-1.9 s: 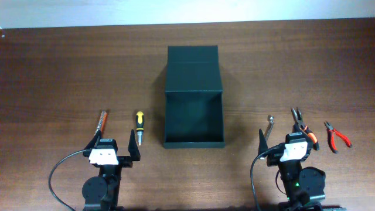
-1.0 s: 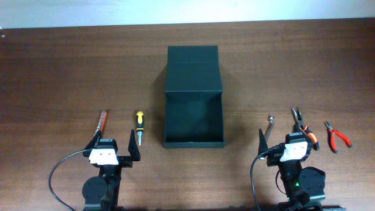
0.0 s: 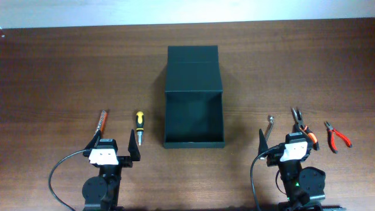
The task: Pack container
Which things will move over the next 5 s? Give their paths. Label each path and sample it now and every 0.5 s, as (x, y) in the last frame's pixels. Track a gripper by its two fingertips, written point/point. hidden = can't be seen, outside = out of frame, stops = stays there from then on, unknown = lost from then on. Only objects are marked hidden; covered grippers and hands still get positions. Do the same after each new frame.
robot's left gripper: (100, 131)/(132, 131) (101, 131)/(132, 131) (96, 119)/(129, 117) (100, 122)/(132, 119) stops
robot's right gripper: (262, 130)/(293, 125) (264, 127)/(294, 125) (273, 124)/(307, 125) (263, 119)/(295, 121) (261, 124)/(289, 130) (258, 138)/(283, 144) (259, 135)/(282, 140) (251, 136)/(275, 138) (252, 133)/(272, 136) (258, 136)/(267, 138) (261, 137)/(262, 138)

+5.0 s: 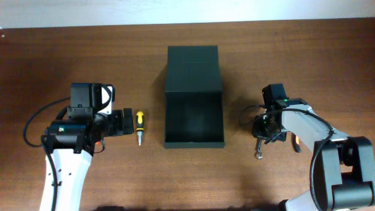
silver wrench: (261, 137) (260, 137) (248, 112) (209, 115) (192, 119) (191, 126) stops
robot's left gripper: (97, 122)/(130, 119) (97, 122)/(130, 119) (95, 122)/(127, 119) (62, 134)/(93, 119) (54, 110)/(88, 96) (62, 104)/(96, 95) (81, 98)/(116, 96) stops
robot's right gripper: (261, 137)/(262, 138) (261, 137)/(261, 137) (253, 114)/(253, 114) (204, 115)/(204, 115) (190, 118)/(190, 118) (187, 132)/(193, 121) (213, 92)/(231, 80) (298, 104)/(327, 112) (285, 127)/(310, 136) (279, 130)/(304, 139) (278, 129)/(301, 137)

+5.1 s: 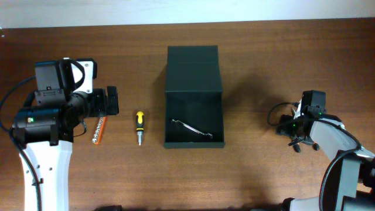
orange and black needle-nose pliers: (304, 130) (297, 127) (295, 126) (294, 122) (274, 105) (202, 96) (194, 113) (196, 118) stops
robot's right gripper: (280, 129)/(299, 136) (288, 132)/(291, 133) (289, 132)/(290, 132) (286, 134)/(286, 134) (275, 97)/(275, 97) (204, 106)/(204, 106) (197, 121)/(197, 121) (199, 127)/(208, 117) (268, 71)/(296, 67) (344, 103)/(372, 116) (320, 130)/(342, 143)

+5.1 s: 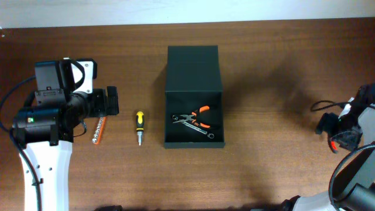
small red cutting pliers: (337, 137) (337, 137) (337, 137) (336, 137) (332, 134) (313, 125) (241, 94) (205, 97) (201, 119) stops
robot's left gripper: (82, 98)/(117, 96) (82, 98)/(117, 97) (82, 99)/(117, 97) (82, 99)/(117, 97) (82, 99)/(117, 97) (82, 99)/(117, 97) (82, 99)/(117, 97) (82, 99)/(117, 97) (82, 99)/(117, 97) (87, 106)/(122, 104) (119, 123)/(147, 122)
robot's right gripper: (318, 133)/(339, 145) (317, 130)/(338, 141) (319, 132)/(339, 144) (320, 131)/(331, 138) (323, 133)/(325, 135) (308, 127)/(308, 127) (244, 75)/(244, 75) (199, 106)/(199, 106) (198, 127)/(205, 117) (209, 70)/(235, 49) (297, 52)/(333, 52)

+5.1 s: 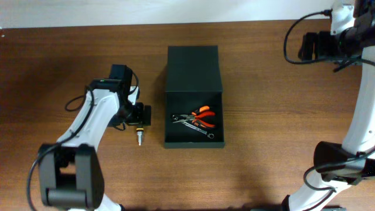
yellow and black screwdriver: (140, 127) (140, 127) (140, 127) (140, 127) (140, 127) (142, 125) (165, 87) (198, 104) (193, 115) (188, 113) (187, 112)
robot's left gripper: (120, 124)/(148, 123) (126, 126)/(152, 124) (127, 132)/(152, 132) (131, 134)/(151, 134) (137, 133)/(146, 133) (139, 131)/(144, 131) (161, 82)/(166, 84) (196, 103)/(198, 108) (189, 113)/(194, 124) (160, 75)/(181, 100) (56, 92)/(92, 93)
robot's right gripper: (299, 56)/(334, 57) (290, 72)/(321, 74) stops

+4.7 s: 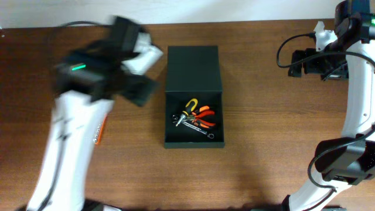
orange socket rail: (100, 127) (100, 127) (100, 127) (100, 127) (100, 127) (101, 127) (123, 100) (137, 84) hidden (191, 113) (192, 111)
robot's left gripper: (109, 70)/(142, 89) (67, 106)/(98, 106) (89, 126)/(115, 126) (90, 131)/(114, 131) (92, 133)/(111, 133) (101, 133)/(103, 133) (109, 127)/(111, 127) (174, 94)/(176, 96) (195, 112)/(196, 114) (187, 103)/(194, 115) (149, 64)/(150, 65)
robot's right gripper: (290, 74)/(321, 76) (290, 74)/(321, 76) (290, 73)/(321, 76) (289, 74)/(321, 76) (289, 74)/(321, 76) (289, 74)/(321, 77) (289, 74)/(321, 77) (289, 75)/(321, 77) (289, 75)/(321, 78) (290, 75)/(320, 78) (294, 72)/(294, 72)

